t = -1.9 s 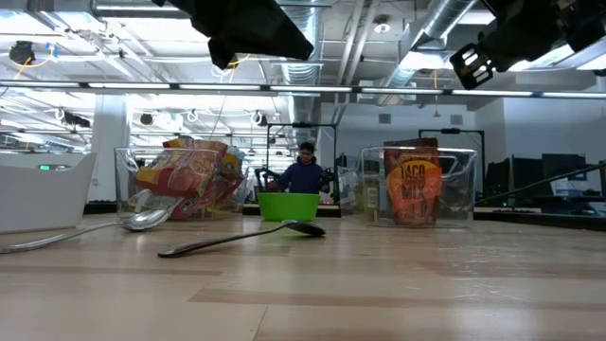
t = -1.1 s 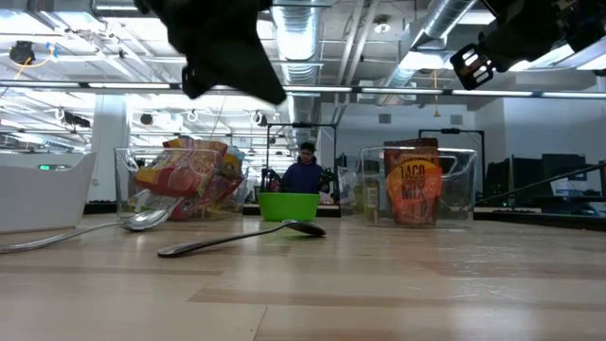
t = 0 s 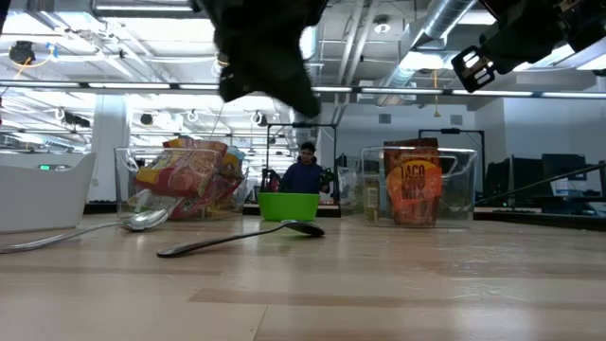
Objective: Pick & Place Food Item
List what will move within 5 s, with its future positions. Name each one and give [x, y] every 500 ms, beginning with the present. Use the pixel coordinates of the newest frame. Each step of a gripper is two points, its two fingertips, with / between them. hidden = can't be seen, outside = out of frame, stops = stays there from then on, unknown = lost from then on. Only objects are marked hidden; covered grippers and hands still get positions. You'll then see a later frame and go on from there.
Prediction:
robot's left gripper: [313, 113]/[313, 113] [284, 135]/[284, 135] [276, 171]/[276, 171] [259, 199]/[259, 199] [244, 216]/[250, 213] [292, 185]/[307, 168] [374, 81]/[385, 55] outside outside outside outside
robot's right gripper: [482, 49]/[482, 49] [483, 49]/[483, 49] [492, 44]/[492, 44] [509, 33]/[509, 33] [510, 33]/[510, 33] [510, 33]/[510, 33] [510, 33]/[510, 33] [510, 33]/[510, 33] [506, 36]/[506, 36] stops

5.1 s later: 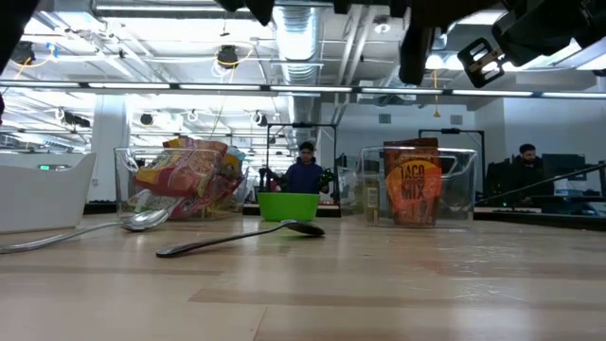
dark metal spoon: [241, 237] [241, 237] [241, 237] [241, 237] [241, 237] [241, 237] [241, 237] [239, 236] [230, 234] [224, 232] [226, 230]
robot's left gripper: outside [488, 87]/[488, 87] [275, 131]/[275, 131] [260, 189]/[260, 189] [276, 196]/[278, 195] [264, 208]/[280, 205] [256, 238]/[276, 234] [250, 239]/[263, 237] [242, 239]/[250, 239] [241, 236]/[244, 237] [245, 235]/[246, 236]
robot's right gripper: [505, 36]/[505, 36] [506, 36]/[506, 36] [506, 36]/[506, 36] [506, 36]/[506, 36] [506, 36]/[506, 36] [506, 36]/[506, 36] [506, 36]/[506, 36] [506, 36]/[506, 36] [506, 36]/[506, 36] [503, 48]/[503, 48] [497, 50]/[497, 50]

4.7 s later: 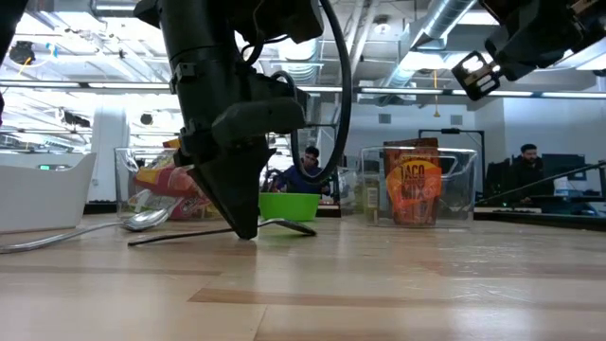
dark metal spoon: [223, 231] [228, 230] [233, 229] [240, 227] [244, 225] [250, 196] [260, 92] [222, 30] [126, 20] [48, 35] [20, 72]
robot's left gripper: [242, 236]/[245, 237] [247, 234]/[248, 235] [254, 232]/[255, 233] [257, 231]/[257, 231] [261, 230]/[262, 230] [269, 209]/[269, 209] [283, 85]/[283, 84] [249, 35]/[249, 35] [148, 30]/[148, 29] [59, 44]/[59, 44] outside

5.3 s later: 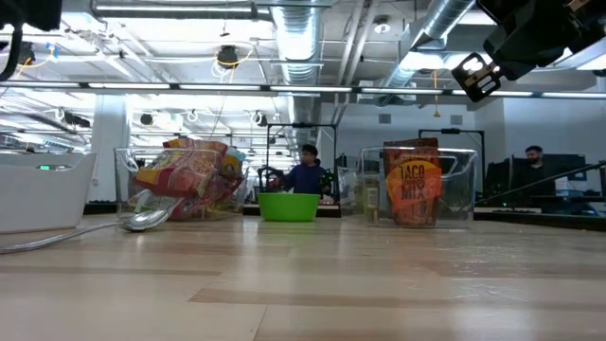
dark metal spoon: [14, 118] [16, 140] [18, 162] hidden hidden hidden hidden hidden hidden hidden hidden
robot's left gripper: outside outside outside outside outside [41, 94]/[42, 83] outside outside outside outside outside

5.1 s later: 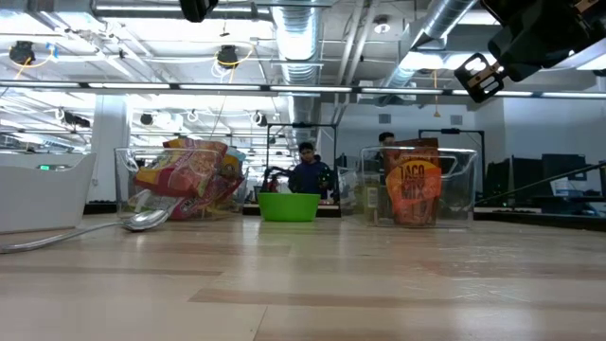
robot's left gripper: outside outside outside [209, 122]/[209, 122] [140, 167]/[140, 167] [136, 177]/[136, 177] [147, 184]/[147, 184] [121, 206]/[121, 206] [111, 219]/[114, 219] [106, 219]/[122, 219] [108, 224]/[125, 223]
robot's right gripper: [505, 56]/[505, 56] [505, 56]/[505, 56] [505, 56]/[505, 56] [505, 56]/[505, 56] [505, 56]/[505, 56] [506, 56]/[506, 56] [504, 57]/[504, 57] [483, 68]/[483, 68] [481, 68]/[481, 68] [473, 72]/[473, 72] [474, 72]/[474, 72]

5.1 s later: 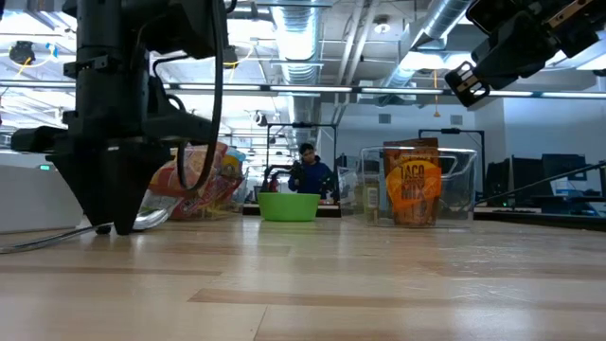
shiny silver spoon: [90, 228] [89, 228] [88, 228] [92, 222] [116, 197] [141, 172] [186, 128] [239, 84] [235, 75] [182, 40] [128, 6]
robot's left gripper: [105, 232]/[122, 232] [102, 233]/[119, 234] [109, 233]/[114, 234] [111, 234]/[114, 234] [121, 227]/[122, 227] [144, 203]/[146, 203] [216, 120]/[218, 117] [263, 72]/[265, 69] [267, 73]/[268, 72] [268, 52]/[268, 50] outside

